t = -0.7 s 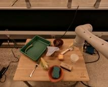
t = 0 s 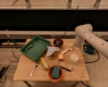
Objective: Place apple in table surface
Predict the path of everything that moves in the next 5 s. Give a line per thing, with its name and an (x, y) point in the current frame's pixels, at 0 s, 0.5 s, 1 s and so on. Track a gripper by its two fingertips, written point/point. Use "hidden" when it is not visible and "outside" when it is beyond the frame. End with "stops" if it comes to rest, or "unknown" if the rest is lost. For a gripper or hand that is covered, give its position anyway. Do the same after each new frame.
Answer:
robot's right gripper: (80, 54)/(69, 51) (80, 54)/(69, 51) (80, 54)/(69, 51) (80, 54)/(69, 51) (80, 54)/(68, 51) (71, 54)/(60, 52) (66, 56)/(55, 57) (66, 58)/(55, 59) (65, 58)/(55, 59) (65, 58)/(55, 58) (64, 57)/(56, 58)

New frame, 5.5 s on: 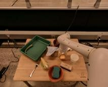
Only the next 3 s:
small yellow-orange apple: (62, 57) (63, 51) (64, 52) (64, 52) (64, 52) (63, 55) (63, 56)
robot's right gripper: (63, 57)/(61, 57) (63, 52)/(63, 52) (65, 48)/(65, 48) (65, 49)/(65, 49) (64, 53)/(63, 53) (66, 56)/(60, 56) (67, 56)/(57, 57)

